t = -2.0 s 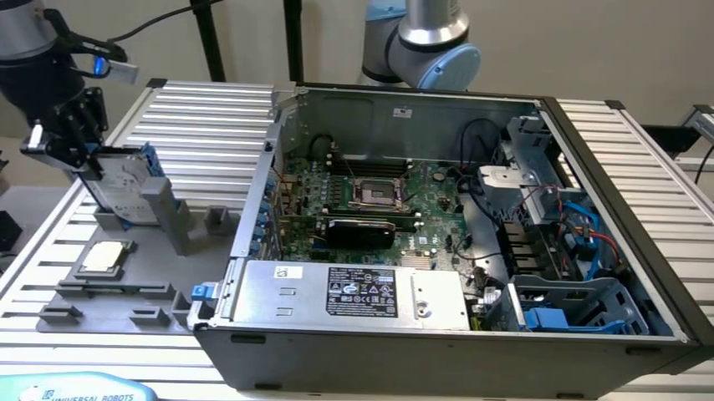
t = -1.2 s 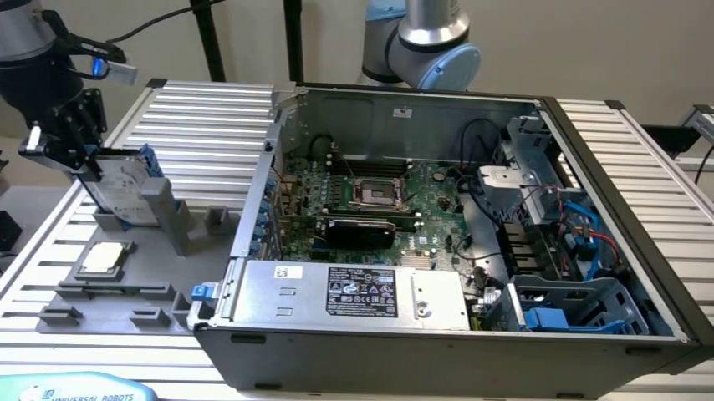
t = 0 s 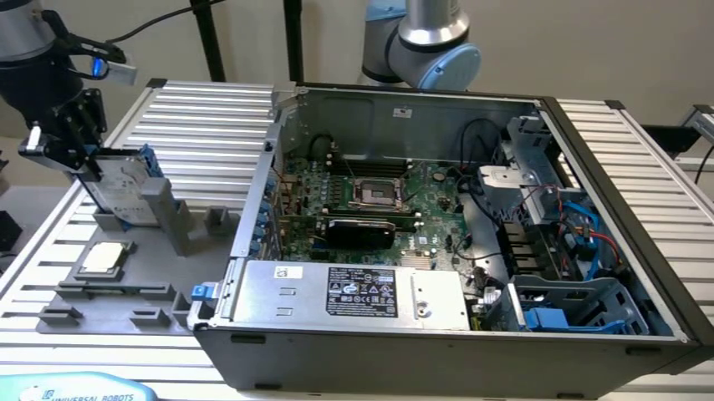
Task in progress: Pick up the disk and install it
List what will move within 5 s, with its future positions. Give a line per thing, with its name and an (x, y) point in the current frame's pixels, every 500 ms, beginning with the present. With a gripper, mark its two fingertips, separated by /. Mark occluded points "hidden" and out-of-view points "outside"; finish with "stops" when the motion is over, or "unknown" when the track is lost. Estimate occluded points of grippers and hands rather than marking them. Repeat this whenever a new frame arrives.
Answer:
hard disk in blue caddy: (127, 188) (126, 188) (125, 185) (122, 179) (119, 173) (116, 167) (112, 158) (106, 145) (104, 130) (109, 114) (117, 97)
gripper: (101, 166)/(94, 178) (101, 166)/(93, 177) (99, 163)/(92, 174) (96, 158)/(89, 169) (92, 150)/(84, 162) (89, 142)/(81, 154) (83, 130)/(74, 141) (76, 115)/(67, 127) (72, 99)/(63, 111) (77, 82)/(67, 94) (88, 64)/(78, 75)

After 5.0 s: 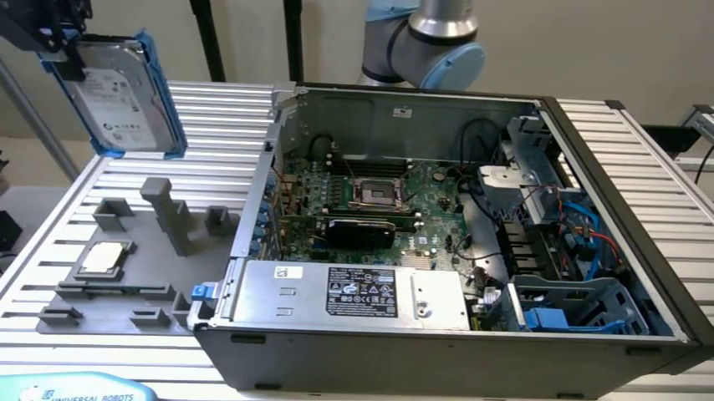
hard disk in blue caddy: (117, 97) (131, 85) (145, 74) (161, 67) (180, 64) (199, 63) (219, 66) (241, 69) (263, 73) (286, 78) (310, 83)
gripper: (88, 64)/(78, 75) (99, 45)/(90, 56) (115, 34)/(106, 44) (133, 28)/(124, 39) (151, 25)/(143, 36) (171, 23)/(164, 35) (191, 26)/(185, 37) (212, 29)/(207, 41) (235, 34)/(230, 46) (258, 38)/(254, 51) (281, 43)/(278, 57)

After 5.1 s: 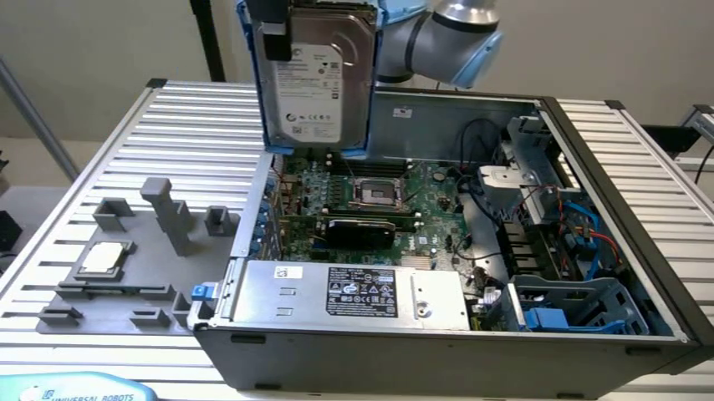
hard disk in blue caddy: (315, 84) (339, 90) (364, 96) (390, 102) (416, 109) (443, 117) (470, 125) (498, 135) (526, 145) (554, 155) (582, 167)
gripper: (286, 44)/(283, 58) (311, 50)/(309, 64) (336, 57)/(335, 72) (359, 64)/(360, 80) (384, 72)/(386, 88) (410, 80)/(413, 97) (437, 89)/(441, 107) (464, 98)/(471, 117) (493, 107)/(501, 128) (522, 118)/(532, 139) (551, 129)/(563, 152)

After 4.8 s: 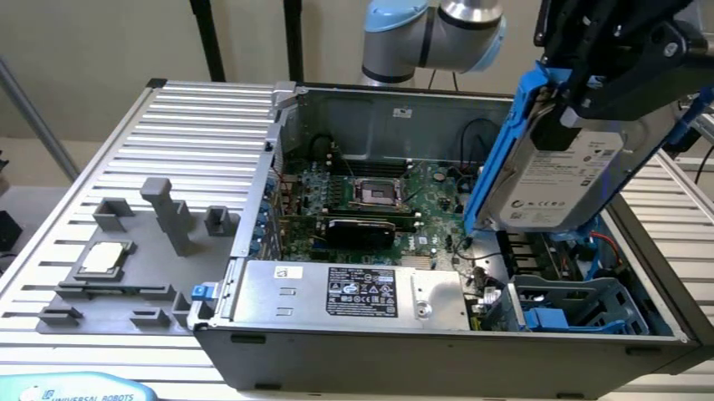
hard disk in blue caddy: (571, 162) (601, 176) (635, 191) (667, 204) (685, 213) (685, 213) (685, 213) (685, 213) (685, 213) (675, 217) (661, 222)
gripper: (539, 125)/(550, 147) (568, 137)/(582, 160) (600, 150)/(616, 175) (638, 164)/(656, 191) (660, 173)/(680, 201) (660, 173)/(680, 201) (660, 173)/(680, 201) (660, 173)/(680, 201) (659, 174)/(679, 201) (650, 180)/(669, 207) (632, 184)/(649, 210)

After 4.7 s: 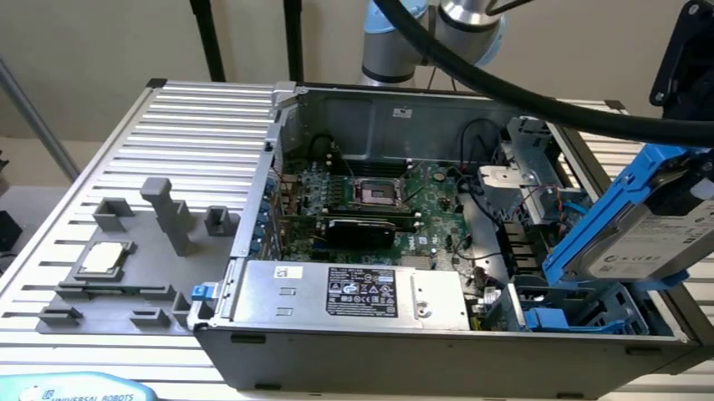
hard disk in blue caddy: (669, 219) (655, 223) (643, 228) (637, 235) (635, 236) (634, 236) (632, 238) (630, 239) (628, 241) (626, 243) (624, 247)
gripper: (643, 182)/(661, 209) (625, 185)/(641, 210) (616, 192)/(632, 218) (612, 198)/(627, 224) (611, 199)/(627, 224) (610, 199)/(625, 224) (610, 200)/(625, 224) (607, 202)/(622, 225) (603, 204)/(618, 227) stops

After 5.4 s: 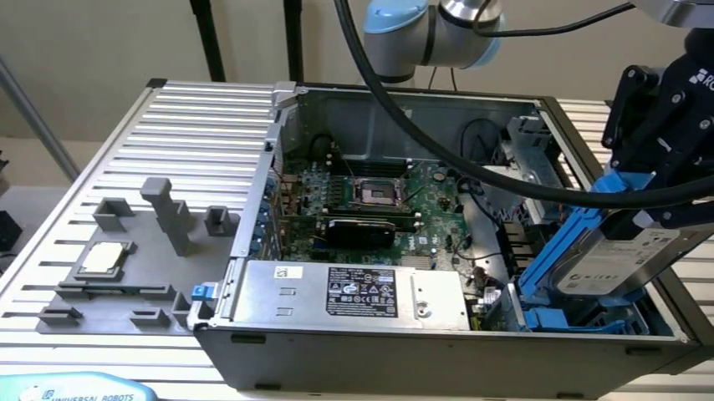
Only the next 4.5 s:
hard disk in blue caddy: (623, 250) (620, 252) (617, 255) (614, 258) (611, 261) (608, 264) (603, 269) (598, 274) (594, 279) (591, 282)
gripper: (601, 211)/(615, 234) (599, 214)/(612, 237) (596, 217)/(609, 240) (592, 218)/(604, 241) (587, 220)/(600, 242) (583, 223)/(595, 246) (579, 228)/(591, 251) (575, 234)/(586, 256) (571, 239)/(581, 261) (566, 242)/(576, 264)

